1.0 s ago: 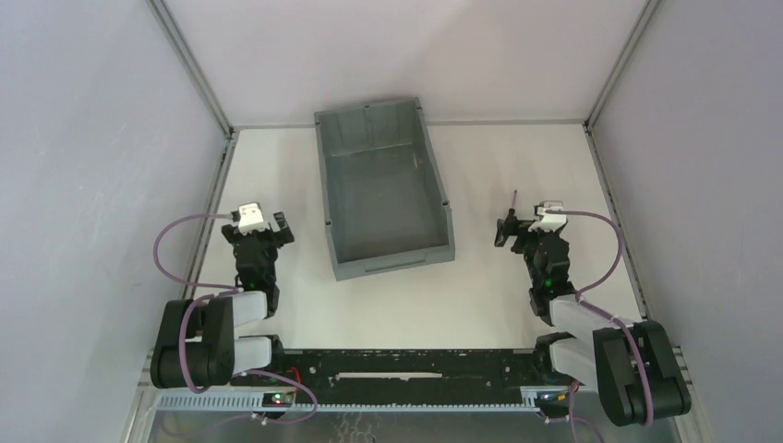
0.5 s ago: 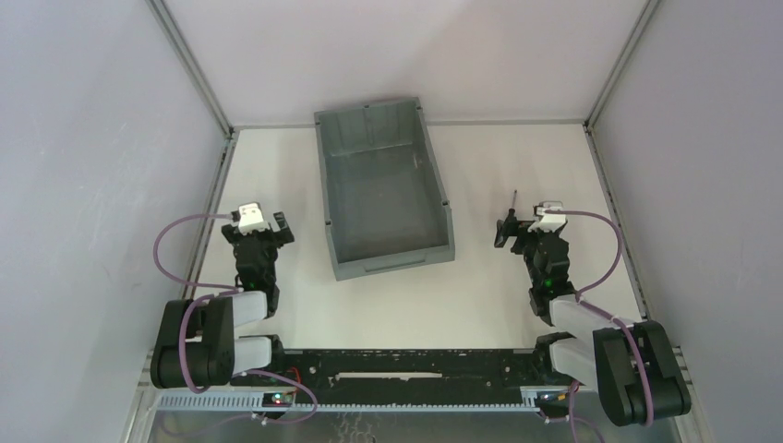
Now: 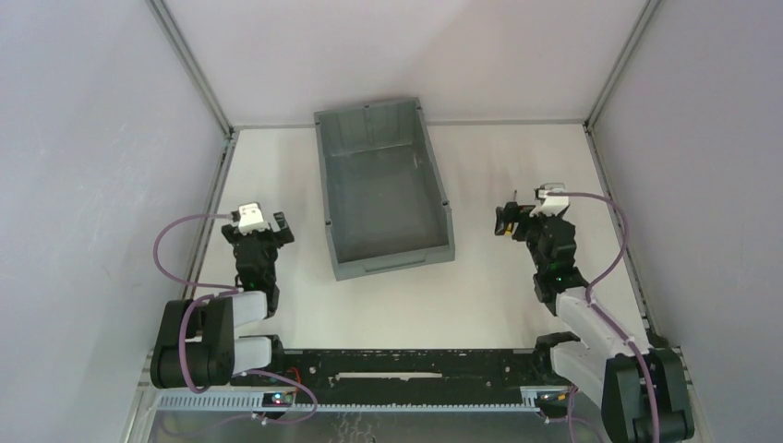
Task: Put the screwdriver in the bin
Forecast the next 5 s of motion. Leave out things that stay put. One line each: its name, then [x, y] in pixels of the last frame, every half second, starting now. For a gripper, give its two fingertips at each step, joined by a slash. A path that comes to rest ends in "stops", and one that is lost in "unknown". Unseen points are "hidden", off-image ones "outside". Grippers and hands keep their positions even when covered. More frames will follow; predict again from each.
yellow and black screwdriver: [511, 213] [511, 213] [511, 213] [511, 213] [511, 213] [511, 213] [511, 213] [511, 213] [508, 212] [521, 191] [543, 157]
right gripper: [498, 233]/[519, 239] [510, 205]/[533, 213] [530, 186]/[557, 196] [530, 176]/[558, 185] [512, 179]/[540, 185] [496, 192]/[522, 196] [488, 214]/[511, 218] [493, 218]/[510, 220] [501, 220]/[509, 221] [512, 205]/[520, 206] [531, 180]/[540, 183]

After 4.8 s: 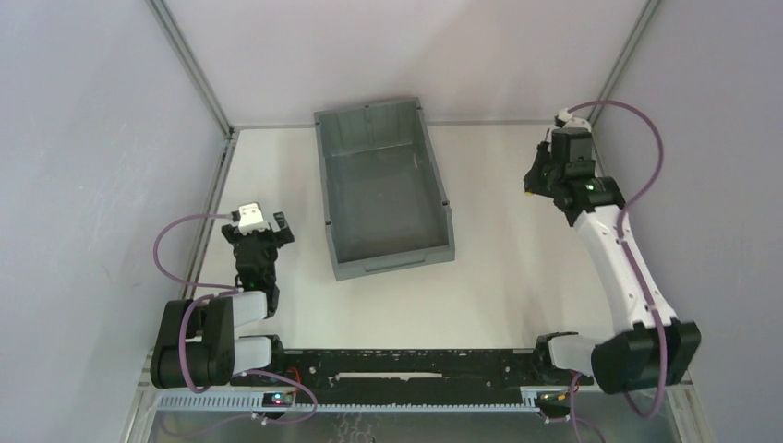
yellow and black screwdriver: [538, 163] [552, 146] [468, 155] [426, 166] [387, 182] [384, 213] [380, 220] stops
right gripper: [527, 182]/[536, 185] [538, 175]/[548, 179] [465, 180]/[474, 181] [424, 188]/[434, 188] [386, 201]/[396, 200] [382, 224]/[390, 223] [369, 232]/[390, 229] [363, 229]/[390, 225] [362, 207]/[390, 202] [377, 174]/[408, 171] [438, 142]/[469, 143]

